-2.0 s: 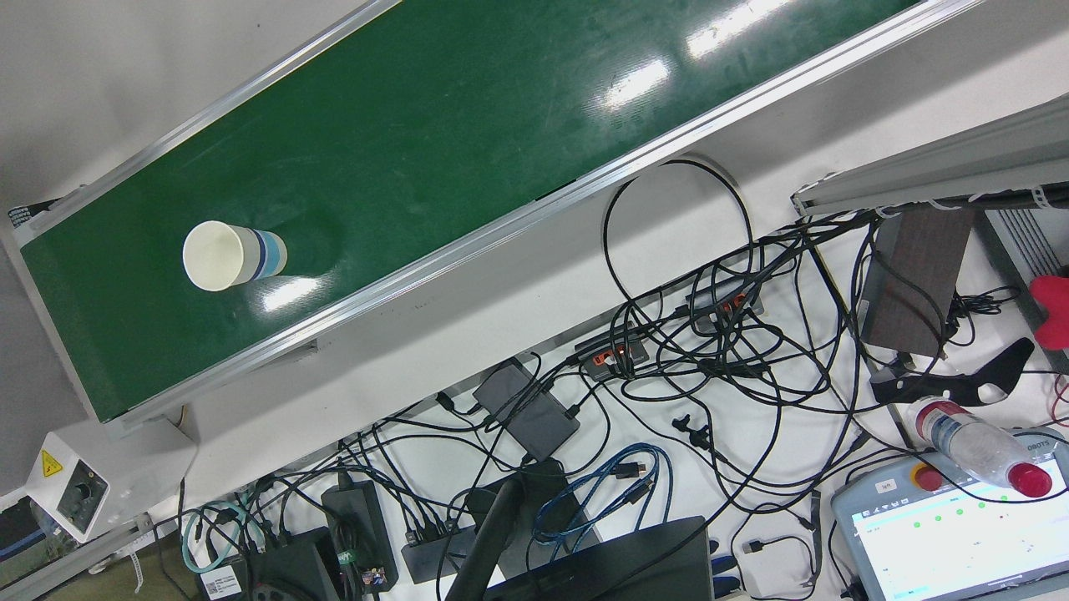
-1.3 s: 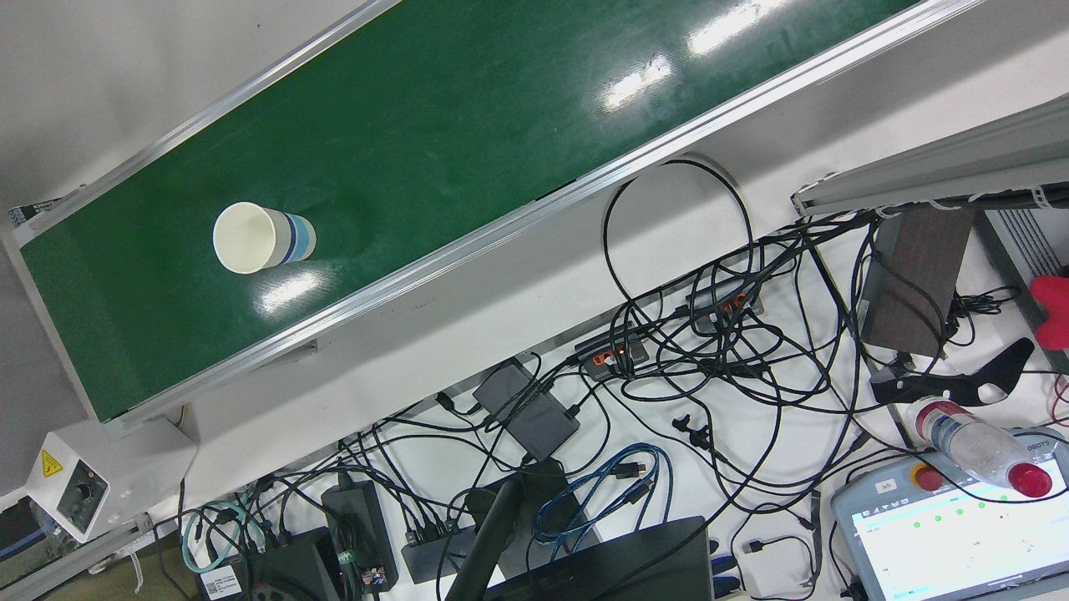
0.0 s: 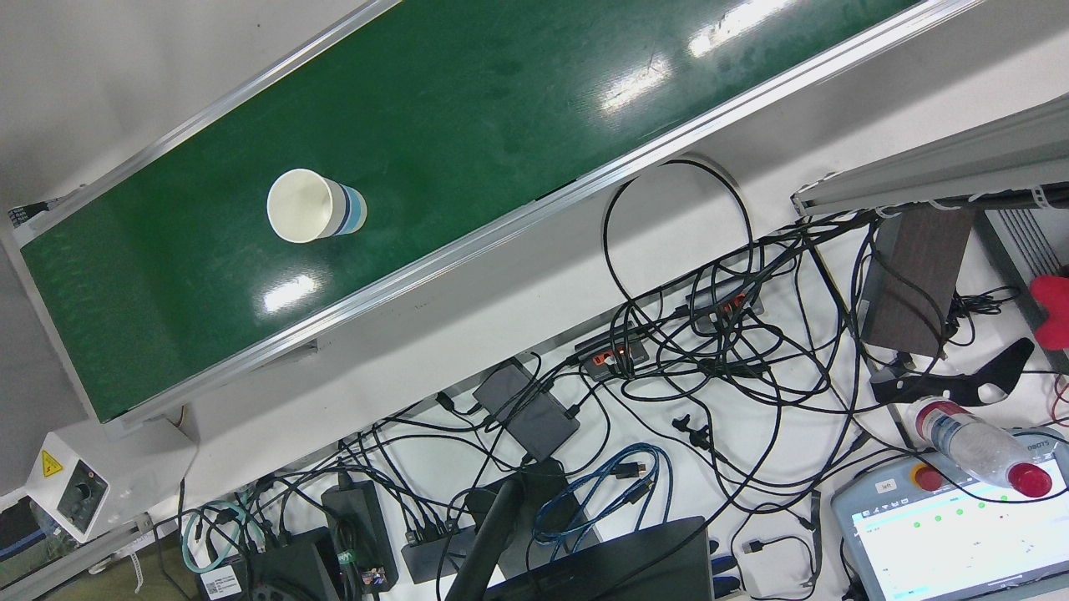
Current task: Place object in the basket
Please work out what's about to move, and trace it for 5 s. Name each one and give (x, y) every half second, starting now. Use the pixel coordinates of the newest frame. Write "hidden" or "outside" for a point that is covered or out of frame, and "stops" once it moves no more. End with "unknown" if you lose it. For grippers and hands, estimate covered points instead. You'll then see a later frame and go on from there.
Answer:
white and blue paper cup: (314, 205) (335, 193) (357, 180) (380, 167) (403, 154) (427, 139) (452, 124) (477, 110) (504, 94) (532, 79) (560, 63)

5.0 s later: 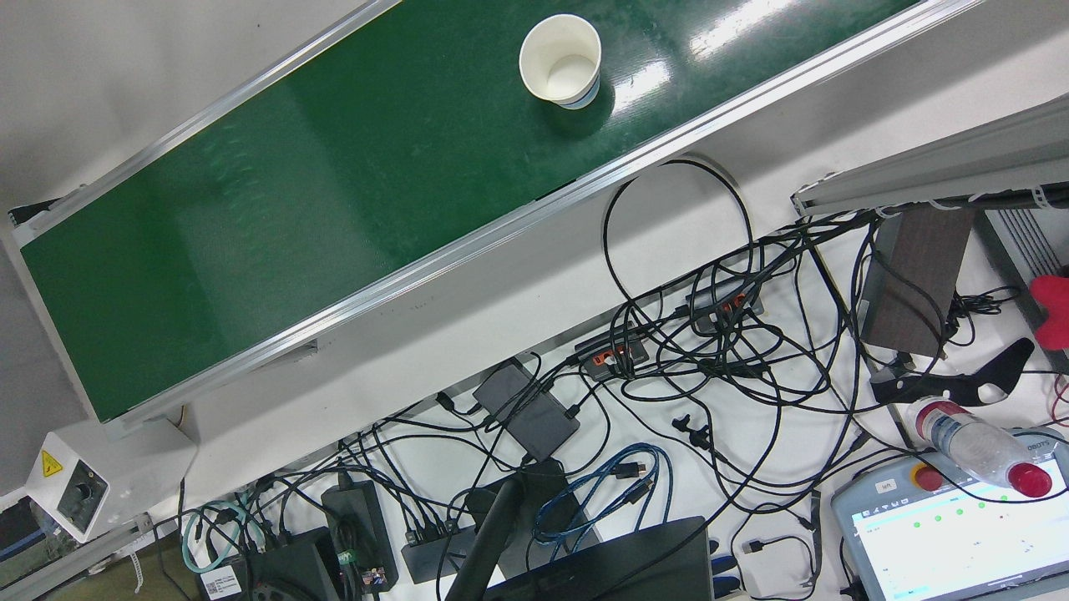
white and blue paper cup: (561, 62) (589, 47) (617, 31) (648, 16) (679, 0) (708, 0) (736, 0) (758, 0) hidden hidden hidden

